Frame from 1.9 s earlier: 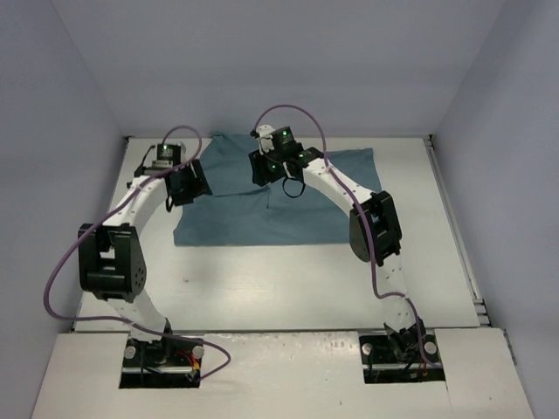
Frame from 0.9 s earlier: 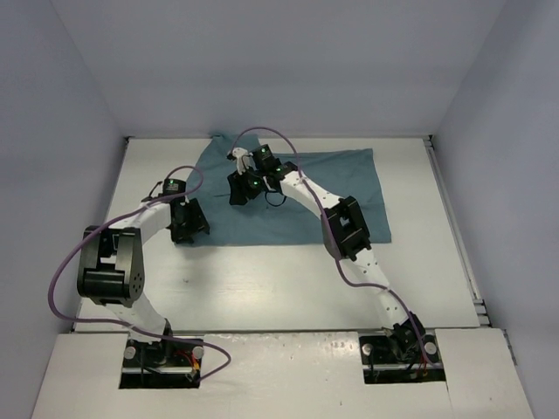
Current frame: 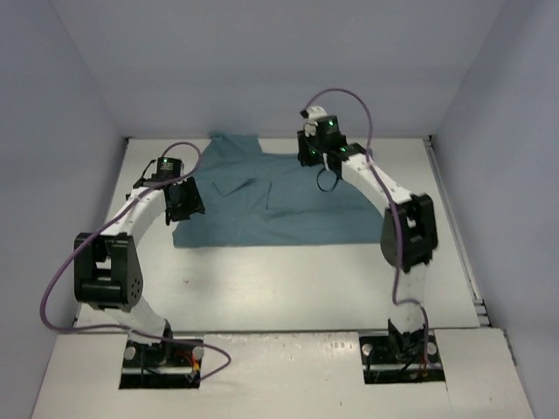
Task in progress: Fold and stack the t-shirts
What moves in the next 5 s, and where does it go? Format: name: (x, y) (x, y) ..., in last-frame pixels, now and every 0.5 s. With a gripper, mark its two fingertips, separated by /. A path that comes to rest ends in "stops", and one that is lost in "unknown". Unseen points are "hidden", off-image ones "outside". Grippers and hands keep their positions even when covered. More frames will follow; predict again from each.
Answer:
robot's left gripper: (192, 217)/(205, 212) (221, 195)/(233, 193) (236, 195)/(245, 193) (241, 192)/(249, 191) (232, 177)/(243, 177) (202, 175)/(223, 174) (192, 230)/(211, 228) (186, 231)/(204, 229) (170, 224)/(194, 220) (182, 251)/(196, 249) (184, 229)/(196, 226)
robot's right gripper: (298, 158)/(304, 156) (351, 219)/(360, 220) (355, 232)/(364, 234) (355, 230)/(363, 233) (355, 230)/(364, 233) (360, 229)/(370, 231) (370, 228)/(380, 231) (387, 234)/(396, 238) (386, 227)/(396, 230) (377, 226)/(386, 229) (378, 234)/(386, 236)

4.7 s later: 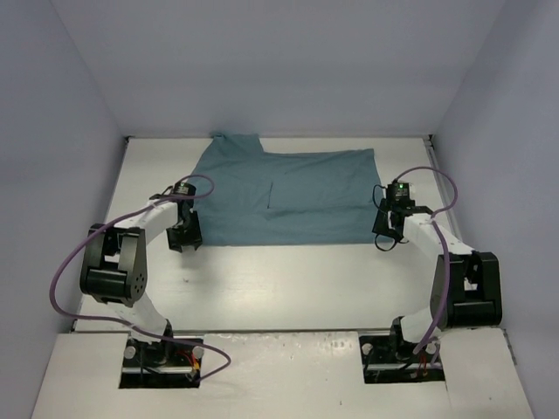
blue-gray t-shirt: (282, 196) (282, 196) (282, 197) (279, 198) (278, 200) (278, 200) (275, 203) (275, 206) (273, 221) (273, 229) (274, 229)
robot's left gripper: (182, 251)/(195, 248) (186, 223)/(198, 221) (186, 240)/(198, 238) (181, 243)/(193, 240) (179, 247)/(191, 244) (179, 249)/(191, 246) (174, 254)/(189, 250) (192, 223)/(211, 221) (188, 256)/(207, 252) (186, 244)/(206, 240) (208, 237)/(227, 237)
robot's right gripper: (378, 231)/(386, 234) (377, 234)/(386, 237) (380, 236)/(387, 238) (391, 239)/(399, 242) (371, 220)/(378, 222) (374, 238)/(382, 240) (374, 234)/(383, 236) (353, 221)/(366, 223) (352, 240)/(367, 243) (349, 231)/(365, 234) (337, 233)/(352, 233)

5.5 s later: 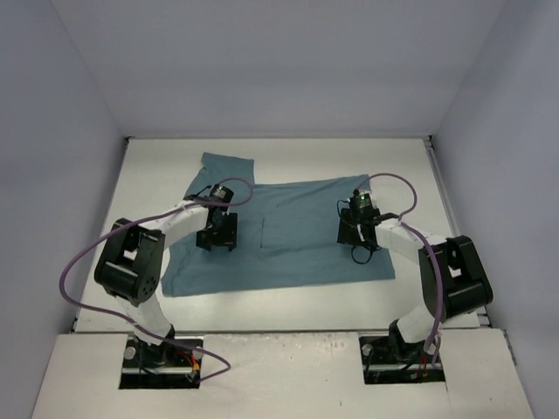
robot's left gripper: (211, 248)/(230, 248) (204, 205)/(224, 204) (195, 180)/(211, 181) (193, 185)/(207, 186) (197, 192)/(208, 192) (201, 193)/(203, 193) stops
robot's right gripper: (342, 240)/(356, 242) (350, 221)/(365, 222) (359, 182)/(372, 181) (356, 183)/(367, 182) (358, 181)/(370, 180) (359, 182)/(371, 182) (368, 182)/(380, 183) (367, 185)/(374, 185) (377, 178)/(379, 179) stops

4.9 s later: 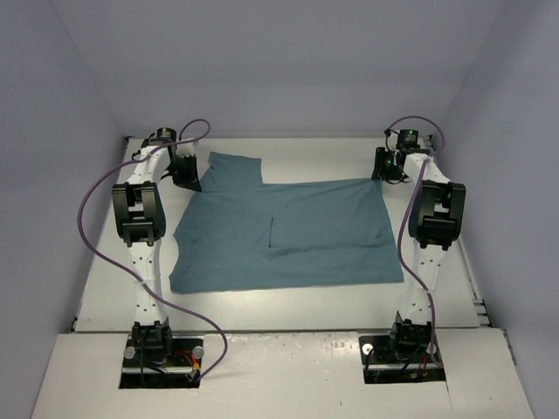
blue-gray t-shirt: (281, 231) (282, 230) (282, 229) (282, 228) (283, 227) (284, 232) (285, 238) (284, 244) (284, 234) (283, 233) (282, 239)
robot's left gripper: (200, 191)/(202, 191) (201, 191)/(203, 191) (201, 188)/(203, 188) (200, 182)/(202, 181) (198, 180)/(200, 180) (195, 187)/(197, 186) (190, 198)/(193, 197) (191, 215)/(193, 215) (191, 186)/(193, 186) (196, 180)/(198, 180) (190, 200)/(192, 200)
robot's right gripper: (373, 178)/(381, 179) (372, 176)/(375, 176) (374, 171)/(375, 171) (377, 169)/(379, 169) (381, 167)/(383, 167) (386, 176)/(388, 176) (392, 191)/(394, 191) (391, 204)/(393, 205) (391, 184)/(393, 184) (388, 176)/(390, 177) (388, 205)/(390, 205)

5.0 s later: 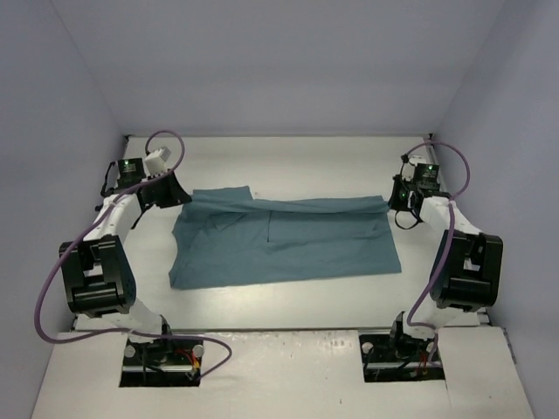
robot's left gripper: (189, 200)/(192, 200) (189, 213)/(191, 212) (189, 218)/(191, 218) (179, 231)/(190, 227) (177, 214)/(192, 208) (183, 198)/(197, 193) (188, 203)/(201, 199) (190, 202)/(201, 199) (192, 202)/(201, 199) (198, 202)/(201, 201) (196, 184)/(198, 184)
robot's right gripper: (389, 204)/(391, 204) (393, 209)/(395, 210) (385, 210)/(390, 211) (351, 200)/(356, 200) (323, 202)/(328, 201) (295, 189)/(303, 186) (251, 190)/(258, 186) (241, 192)/(248, 188) (241, 198)/(247, 194) (243, 199)/(244, 198) (245, 190)/(246, 189)

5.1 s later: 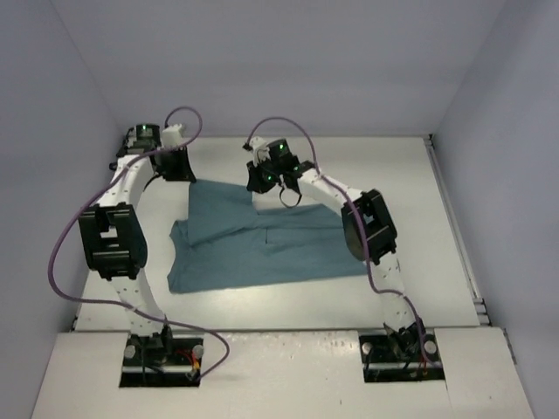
blue-gray t-shirt: (279, 239) (283, 246) (283, 246) (284, 248) stops
robot's left gripper: (195, 181)/(197, 181) (212, 223)/(214, 223) (214, 249)/(217, 249) (225, 273)/(227, 273) (218, 274)/(220, 273) (209, 281)/(218, 279) (215, 239)/(228, 239) (256, 209)/(268, 212) (279, 215)/(289, 221) (276, 232)/(286, 238) (267, 216)/(281, 225)
robot's right gripper: (248, 190)/(249, 189) (261, 219)/(262, 217) (267, 237)/(268, 235) (277, 251)/(278, 250) (274, 248)/(275, 247) (272, 249)/(275, 246) (319, 202)/(328, 199) (349, 202)/(357, 201) (344, 203)/(352, 203) (340, 215)/(346, 214) (343, 223)/(349, 222)

